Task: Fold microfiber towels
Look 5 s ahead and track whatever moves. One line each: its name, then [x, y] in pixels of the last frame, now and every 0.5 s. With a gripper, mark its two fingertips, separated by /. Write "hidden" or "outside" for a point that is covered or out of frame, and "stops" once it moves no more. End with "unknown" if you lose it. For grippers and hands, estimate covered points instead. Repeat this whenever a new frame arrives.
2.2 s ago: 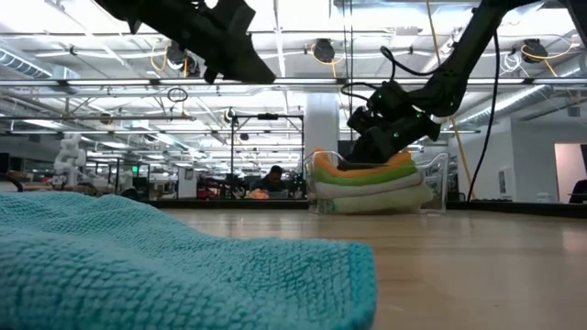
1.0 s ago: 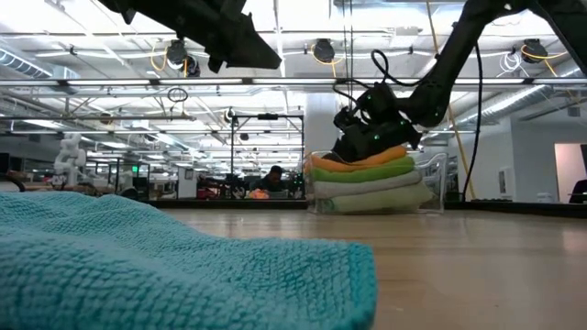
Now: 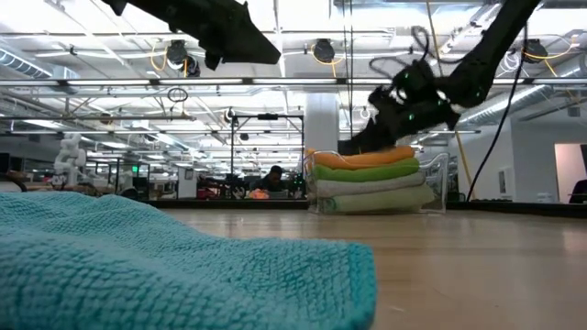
teal microfiber towel: [138, 257] [138, 257] [138, 257] [140, 257] [142, 257] [173, 244] [197, 166] [224, 145] [252, 143] [260, 143] [267, 144]
robot's left gripper: [279, 60]/[281, 57] [225, 94]/[225, 87] [59, 115]/[23, 73] outside outside outside outside outside [265, 22]/[266, 21] [277, 31]/[278, 30] [282, 27]/[282, 26]
robot's right gripper: [348, 144]/[348, 144] [370, 86]/[370, 86] [416, 68]/[416, 68] [423, 71]/[423, 71] [422, 74]/[422, 74] [437, 86]/[437, 86] [441, 69]/[438, 70] [455, 92]/[430, 102] [417, 143]/[407, 136] [363, 164]/[358, 147] [282, 137]/[298, 133]

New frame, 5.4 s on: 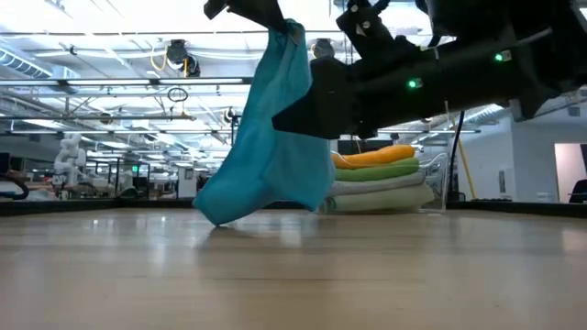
teal microfiber towel: [273, 144] [280, 144] [287, 144] [288, 139] [306, 159] [320, 172] [321, 165] [321, 165] [321, 165] [322, 164] [333, 165]
robot's left gripper: [285, 33]/[285, 32] [292, 35]/[293, 35] [292, 35]/[293, 35] [295, 24]/[295, 24] [273, 38]/[274, 38] [268, 68]/[272, 63] [267, 74]/[274, 70] [258, 100]/[270, 116] [252, 108]/[263, 131] [253, 116]/[255, 120] [256, 105]/[259, 107]
robot's right gripper: [282, 126]/[299, 125] [302, 150]/[305, 148] [283, 118]/[303, 127] [299, 147]/[310, 146] [315, 125]/[315, 125] [394, 103]/[394, 104] [401, 102]/[401, 102] [396, 104]/[396, 104] [395, 103]/[395, 103] [395, 104]/[395, 104] [414, 108]/[414, 108]

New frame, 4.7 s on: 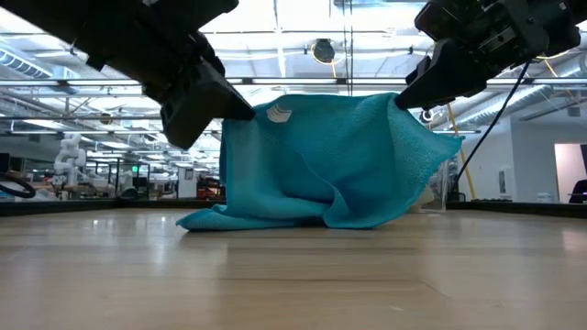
teal microfiber towel: [323, 163] [339, 167] [338, 171] [336, 171] [336, 172] [336, 174] [331, 178] [327, 182] [326, 185] [331, 178] [310, 112]
robot's left gripper: [254, 111]/[255, 112] [230, 122]/[233, 129] [230, 121]/[228, 133] [262, 108]/[267, 132] [259, 108]/[263, 126] [265, 91]/[265, 92] [275, 76]/[276, 76] [283, 90]/[283, 90] [282, 94]/[283, 94] [282, 97]/[282, 97] outside
robot's right gripper: [397, 104]/[397, 104] [421, 106]/[421, 106] [416, 112]/[416, 112] [410, 113]/[410, 113] [410, 112]/[410, 112] [414, 118]/[414, 118] [467, 126]/[448, 136] [519, 157]/[484, 166] [494, 212]/[467, 194] [488, 205]/[486, 203] [422, 52]/[422, 52]

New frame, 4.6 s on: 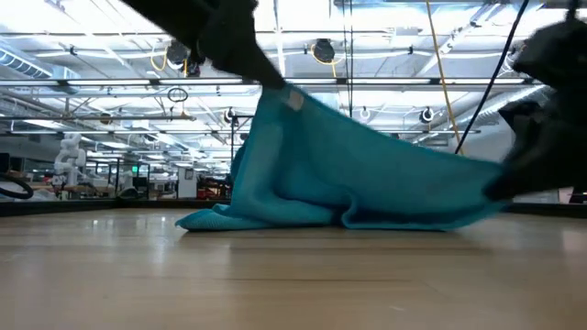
teal microfiber towel: [332, 176] [305, 96] [328, 101] [358, 133] [301, 82] [324, 112] [298, 181] [316, 207] [308, 204] [306, 210] [312, 223]
robot's left gripper: [285, 85]/[285, 85] outside outside outside outside outside outside [208, 126]/[208, 125] [201, 102]/[201, 102] [192, 149]/[192, 149] [181, 175]/[185, 176]
robot's right gripper: [483, 190]/[482, 189] [417, 10]/[417, 10] outside outside outside outside [486, 137]/[486, 137] [418, 160]/[418, 160] [401, 162]/[401, 162] [384, 173]/[384, 173] [381, 153]/[380, 148]

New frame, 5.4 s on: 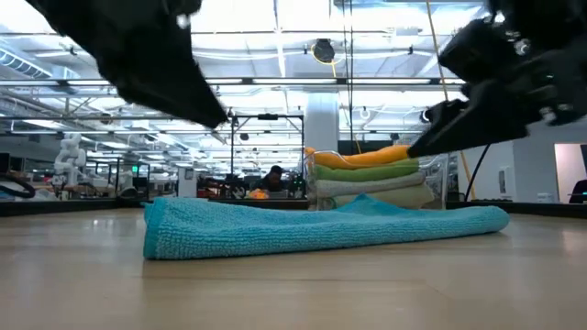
teal microfiber towel: [314, 226] [314, 226] [315, 226] [316, 221] [304, 208] [299, 204] [305, 209] [317, 206] [328, 199] [340, 186] [347, 151]
robot's left gripper: [216, 129]/[225, 124] [194, 110]/[172, 90] [191, 220]/[153, 243] [214, 216]/[211, 217] [272, 140]/[270, 136] [279, 143]/[271, 130] [232, 148]/[192, 158] [208, 141]/[147, 141] [125, 211]/outside [145, 230]/[105, 263] [180, 198]/[130, 254]
robot's right gripper: [427, 148]/[412, 151] [462, 142]/[442, 152] [454, 127]/[439, 140] [401, 116]/[386, 131] [284, 158]/[282, 161] [285, 163]/[284, 163] [305, 156]/[305, 156] [341, 182]/[340, 182] [374, 163]/[374, 163] [372, 103]/[372, 103] [368, 51]/[368, 51]

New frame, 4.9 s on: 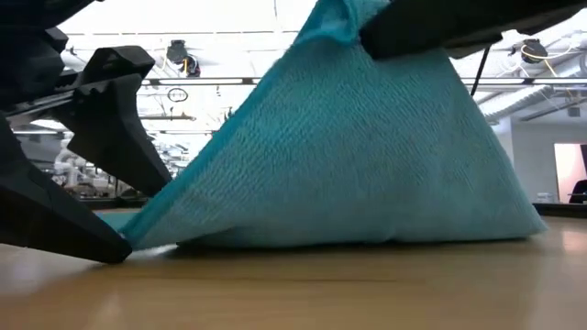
teal microfiber towel: [349, 151] [341, 148] [352, 136] [381, 115] [429, 115] [438, 133] [434, 168] [429, 206] [431, 226] [431, 234] [431, 237]
robot's left gripper: [179, 200]/[130, 253] [180, 206]/[137, 257] [173, 223]/[157, 245] [197, 77]/[196, 77] outside outside [258, 144]/[258, 142] [262, 177]/[264, 176] [274, 140]/[285, 129] [329, 88]/[346, 75] [299, 189]/[314, 193]
robot's right gripper: [368, 56]/[368, 56] [354, 57]/[354, 57] [347, 29]/[347, 29] [408, 27]/[408, 27] outside outside [455, 101]/[455, 101] [432, 128]/[432, 128] [428, 104]/[420, 116] [426, 79]/[414, 88] [401, 189]/[401, 189]

